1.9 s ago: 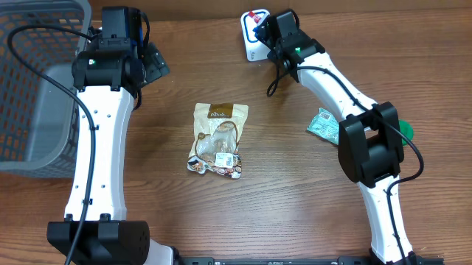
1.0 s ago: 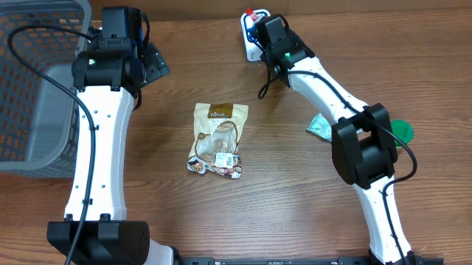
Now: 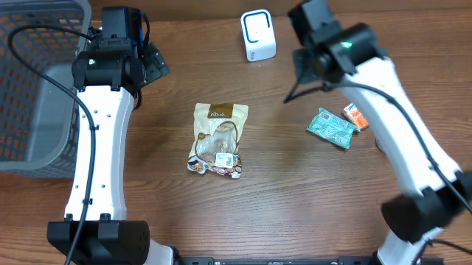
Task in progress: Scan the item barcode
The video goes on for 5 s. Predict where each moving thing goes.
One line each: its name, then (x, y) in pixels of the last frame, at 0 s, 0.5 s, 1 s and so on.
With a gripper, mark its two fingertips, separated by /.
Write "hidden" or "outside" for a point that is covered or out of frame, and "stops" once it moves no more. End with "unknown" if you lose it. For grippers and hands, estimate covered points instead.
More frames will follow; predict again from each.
beige snack pouch with brown label: (218, 140) (218, 140) (218, 140) (218, 140) (218, 140) (218, 140) (218, 140) (235, 142) (240, 150) (240, 150) (236, 148)
robot's right gripper: (315, 63)/(316, 63) (312, 122)/(312, 122) (316, 146)/(317, 146) (335, 146)/(337, 145) (325, 139)/(342, 138) (258, 123)/(282, 121) (210, 138)/(231, 130) (238, 144)/(262, 141) (243, 146)/(270, 147) (272, 151)/(276, 153) (226, 180)/(230, 182)

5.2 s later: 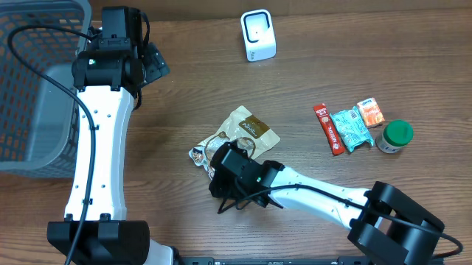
beige snack pouch with brown label: (234, 147) (234, 147) (234, 147) (234, 147) (236, 145) (238, 142) (239, 142) (244, 130) (251, 127) (254, 127) (255, 127)
robot's left gripper: (116, 86)/(153, 65) (117, 86)/(153, 65) (148, 121)/(183, 103) (179, 164)/(213, 155) (201, 157)/(215, 151) (205, 161)/(220, 154) (209, 158)/(214, 156) (213, 137)/(217, 135) (226, 127)/(228, 127) (223, 127)/(225, 127) (224, 121)/(224, 121)
robot's right gripper: (212, 188)/(222, 189) (232, 153)/(254, 150) (253, 143)/(278, 136) (263, 132)/(289, 125) (261, 125)/(287, 118) (261, 129)/(287, 122) (265, 126)/(291, 122) (272, 126)/(296, 125) (275, 121)/(295, 124) stops

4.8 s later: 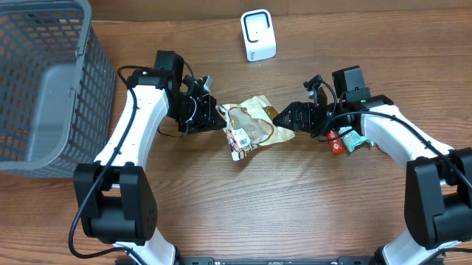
beige snack pouch with brown label: (254, 127) (255, 128) (255, 128) (255, 128) (254, 129) (252, 130) (251, 131) (251, 126) (250, 121) (247, 119) (249, 116)
robot's left gripper: (224, 126)/(224, 126) (208, 125)/(235, 117) (204, 132)/(235, 123) (209, 137)/(237, 128) (221, 135)/(232, 132) (215, 136)/(231, 132) (214, 139)/(218, 138) (213, 117)/(216, 116) (224, 117)/(227, 116) (223, 116)/(227, 114) (199, 100)/(227, 95)
robot's right gripper: (275, 123)/(295, 126) (275, 123)/(294, 126) (275, 123)/(294, 127) (276, 123)/(295, 127) (276, 123)/(295, 127) (275, 125)/(294, 127) (269, 130)/(292, 131) (267, 127)/(286, 130) (263, 124)/(279, 127) (253, 131)/(258, 130) (256, 128)/(260, 128)

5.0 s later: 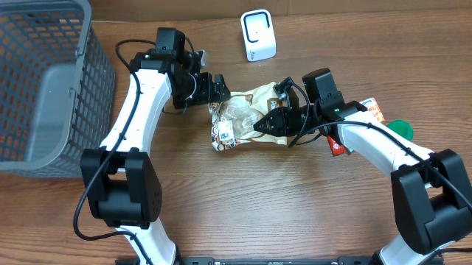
beige snack pouch with brown label: (249, 116) (250, 114) (249, 97) (249, 54) (255, 2) (250, 6) (243, 11) (245, 24) (243, 30) (259, 53) (279, 80)
robot's left gripper: (199, 100)/(227, 95) (150, 96)/(185, 93) (135, 97)/(171, 93) stops
robot's right gripper: (256, 128)/(260, 128) (258, 126)/(263, 126) (260, 124)/(265, 123) (265, 49)/(271, 43) (277, 12)/(284, 4) (268, 17)/(273, 10) (261, 23)/(264, 16) (262, 39)/(265, 33) (259, 49)/(262, 43) (256, 40)/(261, 34) (293, 49)/(301, 45)

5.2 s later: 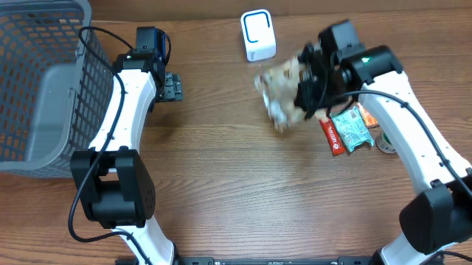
beige snack pouch with brown label: (288, 91) (291, 127) (278, 130) stops
robot's right gripper: (297, 102)/(304, 100) (296, 130)/(328, 125) (312, 116)/(346, 114) (312, 116)/(346, 114) (323, 103)/(361, 98) (401, 154)/(460, 142) (383, 169)/(433, 156) (364, 148)/(406, 137) (349, 154)/(385, 148) stops

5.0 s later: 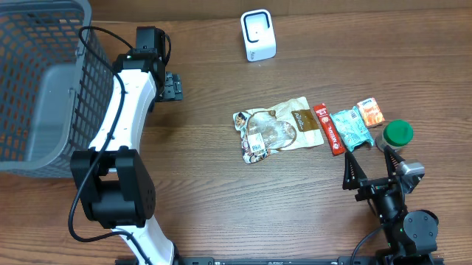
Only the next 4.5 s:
robot's left gripper: (135, 97)/(171, 93) (133, 85)/(171, 81) (68, 86)/(126, 71) (70, 162)/(127, 149) (91, 175)/(137, 162) (100, 149)/(148, 151) (139, 149)/(177, 146) (151, 156)/(189, 155) stops

